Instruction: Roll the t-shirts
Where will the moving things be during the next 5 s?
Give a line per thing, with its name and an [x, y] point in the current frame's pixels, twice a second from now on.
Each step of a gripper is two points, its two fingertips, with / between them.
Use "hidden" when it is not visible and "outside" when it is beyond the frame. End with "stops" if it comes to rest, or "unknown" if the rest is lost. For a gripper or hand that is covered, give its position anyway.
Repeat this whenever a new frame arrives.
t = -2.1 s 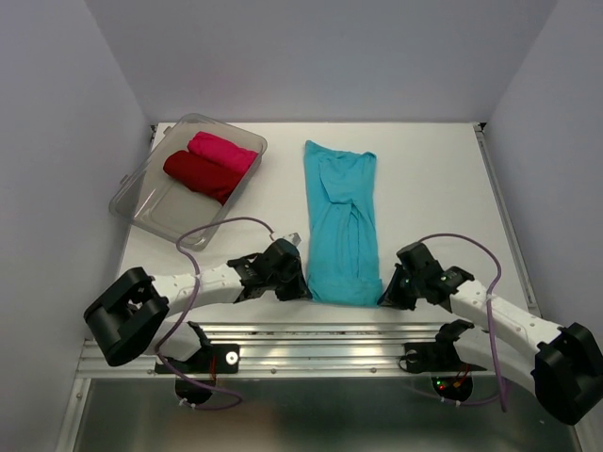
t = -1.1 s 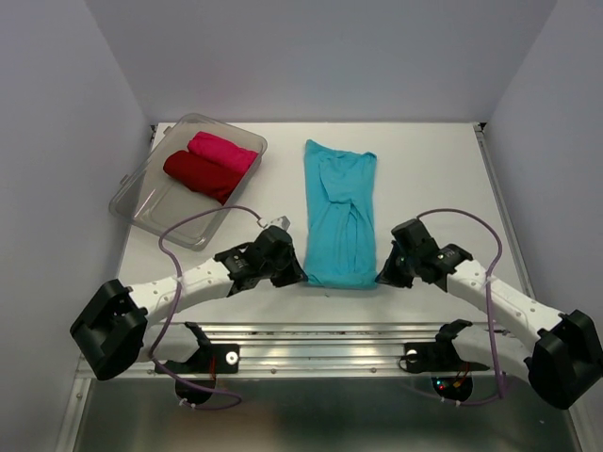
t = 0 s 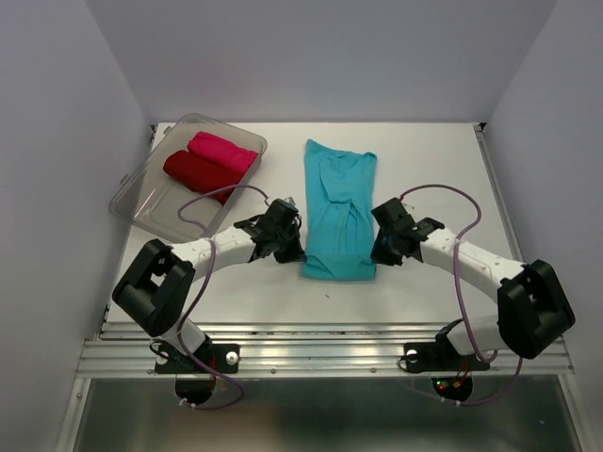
robot's left gripper: [305, 258]/[305, 258] [301, 246]/[312, 245] [310, 235]/[310, 235] [316, 255]/[316, 255] [313, 239]/[313, 239] [306, 253]/[307, 253] [308, 262]/[308, 262] [299, 255]/[311, 255] [296, 276]/[304, 276] [302, 275]/[307, 275] [303, 271]/[306, 271]
robot's right gripper: [375, 260]/[375, 260] [370, 250]/[376, 251] [369, 247]/[369, 247] [369, 261]/[369, 261] [375, 253]/[375, 253] [367, 256]/[367, 256] [369, 262]/[369, 262] [373, 259]/[382, 262] [372, 273]/[380, 275] [371, 273]/[379, 275] [374, 274]/[374, 274]

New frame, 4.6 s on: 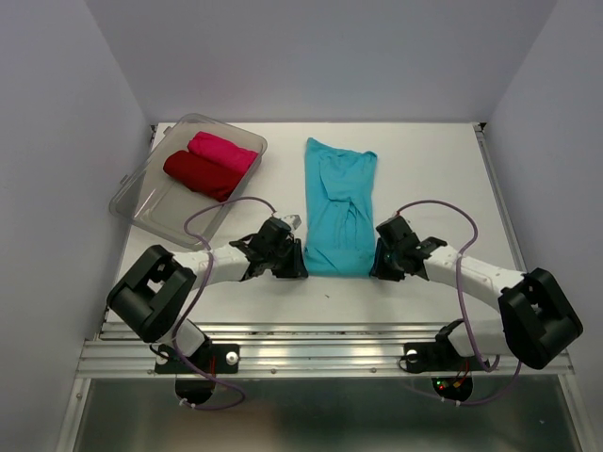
turquoise t-shirt: [339, 211] [339, 211] [339, 211] [340, 209] [341, 204] [341, 200] stops
robot's left gripper: [303, 274]/[307, 274] [302, 270]/[306, 270] [303, 270]/[309, 270] [309, 263]/[309, 263] [317, 240]/[317, 240] [311, 233]/[311, 233] [309, 231]/[309, 231] [305, 232]/[306, 232] [293, 220]/[308, 217] [321, 226]/[332, 224] [321, 233]/[330, 231]
robot's right gripper: [371, 274]/[378, 275] [374, 274]/[374, 274] [374, 274]/[374, 274] [375, 270]/[375, 270] [375, 249]/[375, 249] [378, 238]/[378, 238] [378, 227]/[378, 227] [373, 223]/[373, 223] [369, 212]/[379, 214] [363, 222]/[363, 222] [366, 227]/[366, 227]

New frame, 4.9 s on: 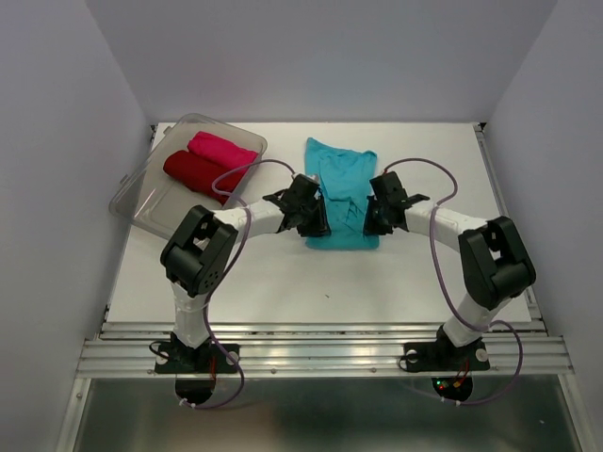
robot's left gripper: [322, 234]/[331, 232] [323, 227]/[330, 226] [322, 227]/[330, 226] [311, 229]/[320, 228] [293, 220]/[315, 218] [296, 244]/[313, 244] [303, 245]/[314, 245] [310, 244]/[310, 244] [312, 244]/[312, 244] [315, 241]/[315, 241] [312, 223]/[312, 223]
robot's right gripper: [366, 231]/[366, 231] [371, 225]/[371, 225] [370, 230]/[370, 230] [370, 231]/[371, 231] [374, 219]/[391, 222] [375, 253]/[386, 255] [371, 253]/[381, 254] [372, 247]/[375, 247] [374, 249]/[374, 249] [376, 244]/[376, 244] [373, 224]/[373, 224]

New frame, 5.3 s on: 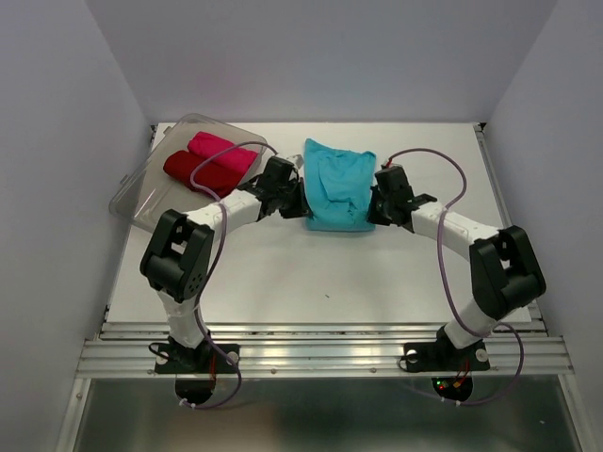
turquoise t-shirt: [339, 188] [338, 182] [338, 178] [338, 178] [339, 178] [345, 199] [347, 209] [347, 213] [349, 220] stops
robot's left gripper: [311, 214]/[311, 214] [308, 195]/[308, 195] [292, 191]/[308, 189] [295, 181]/[298, 181] [317, 195]/[317, 195] [312, 204]/[312, 204] [302, 204]/[305, 203] [316, 204]/[318, 204] [321, 232]/[322, 232] [300, 215]/[311, 216] [249, 211]/[267, 206]
robot's right gripper: [370, 217]/[370, 217] [370, 204]/[370, 204] [367, 198]/[374, 199] [375, 190]/[375, 190] [360, 193]/[360, 193] [360, 221]/[360, 221] [352, 237]/[352, 237] [381, 206]/[381, 206] [387, 222]/[387, 222] [378, 218]/[390, 220] [306, 246]/[326, 236]

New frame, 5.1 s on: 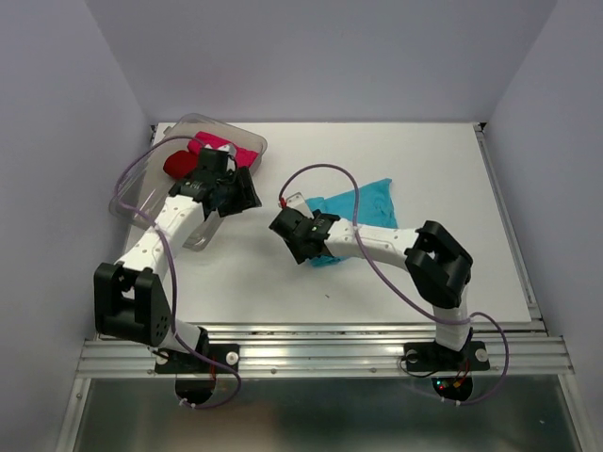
turquoise t-shirt: [350, 222] [350, 222] [350, 226] [351, 229] [351, 231] [351, 233] [351, 234] [350, 235] [347, 238] stops
robot's left gripper: [242, 209]/[260, 204] [239, 216]/[261, 208] [276, 239]/[296, 231] [297, 244]/[315, 236] [312, 243]/[312, 243] [311, 244]/[311, 244] [310, 245]/[310, 245] [309, 245]/[310, 244] [295, 231]/[310, 222] [295, 225]/[307, 218] [311, 230]/[319, 227]
robot's right gripper: [306, 250]/[326, 239] [317, 246]/[317, 246] [323, 252]/[323, 252] [321, 255]/[321, 255] [321, 259]/[329, 256] [311, 263]/[337, 251] [313, 273]/[336, 257] [321, 262]/[323, 261] [321, 264]/[323, 264] [321, 261]/[323, 261] [325, 265]/[326, 266]

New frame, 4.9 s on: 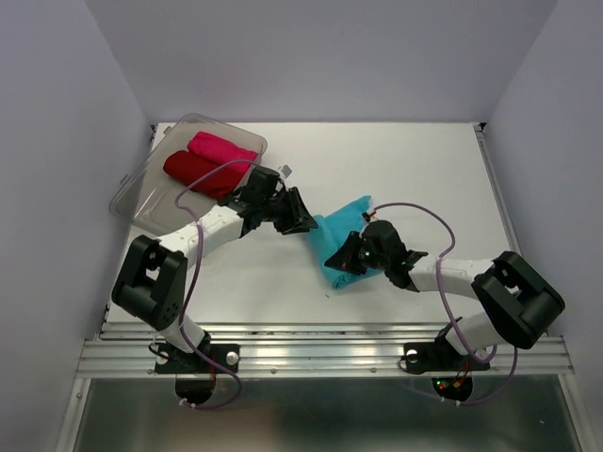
robot's left gripper: [310, 229]/[317, 225] [324, 231]/[331, 228] [332, 231]/[338, 229] [334, 226]/[341, 224] [328, 223]/[334, 221] [324, 230]/[330, 229] [314, 233]/[321, 232] [298, 226]/[304, 224] [283, 223]/[291, 220] [283, 238]/[303, 230] [300, 251]/[321, 242]
robot's right gripper: [324, 264]/[326, 265] [329, 265]/[330, 266] [335, 258]/[353, 265] [357, 244]/[357, 244] [349, 264]/[349, 264] [359, 266]/[359, 266] [354, 266]/[354, 266] [345, 257]/[355, 255] [331, 279]/[350, 270] [341, 269]/[342, 268] [334, 270]/[335, 270]

